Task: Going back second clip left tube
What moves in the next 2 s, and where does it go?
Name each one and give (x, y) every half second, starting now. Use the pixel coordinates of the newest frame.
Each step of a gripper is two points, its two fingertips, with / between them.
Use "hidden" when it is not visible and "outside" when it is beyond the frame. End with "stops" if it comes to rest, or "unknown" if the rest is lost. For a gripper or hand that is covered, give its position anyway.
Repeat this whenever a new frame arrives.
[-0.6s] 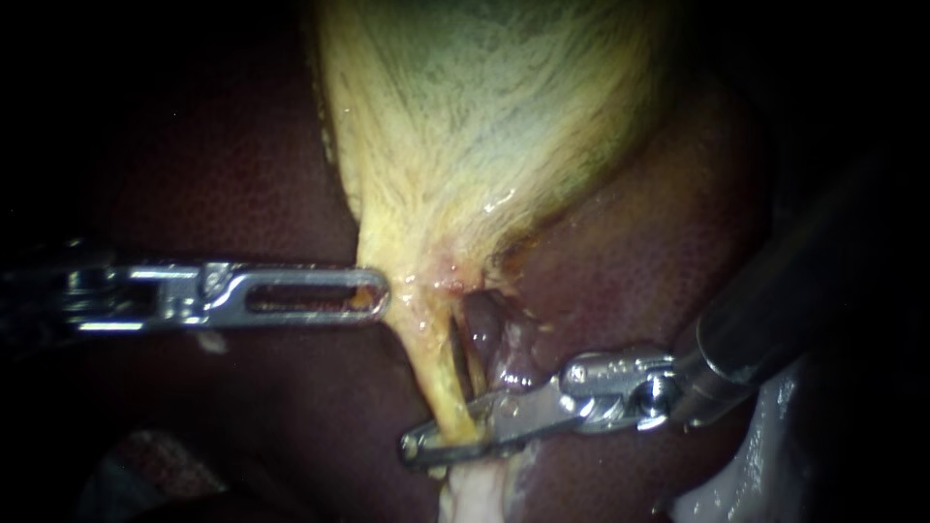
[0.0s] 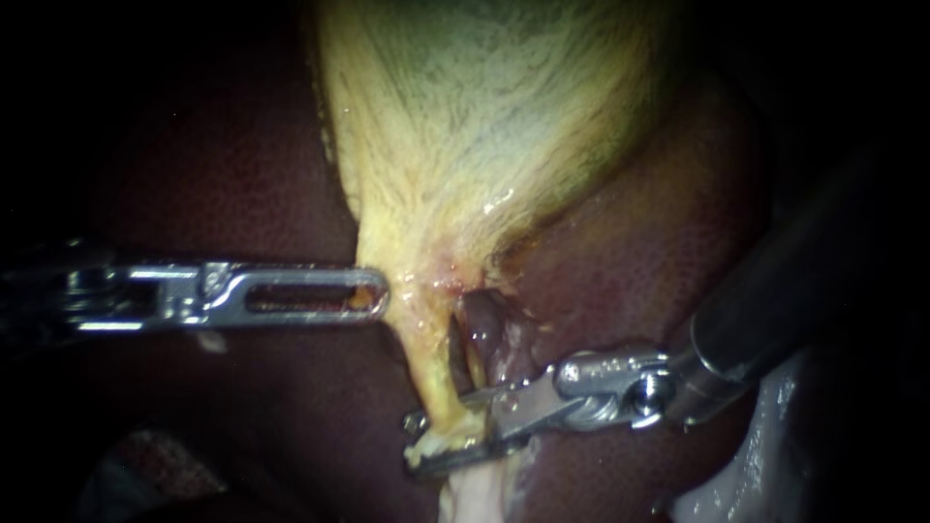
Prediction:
white surgical clip: (443, 439) (437, 424) (434, 417) stops
left gripper: (388, 292)/(385, 299) (387, 291)/(384, 298) (387, 291)/(384, 298) (387, 280)/(385, 287) (417, 277)/(414, 284)
right gripper: (410, 468)/(407, 423) (425, 448)/(431, 373) (477, 425)/(476, 336) (544, 395)/(534, 301) (571, 385)/(559, 289)

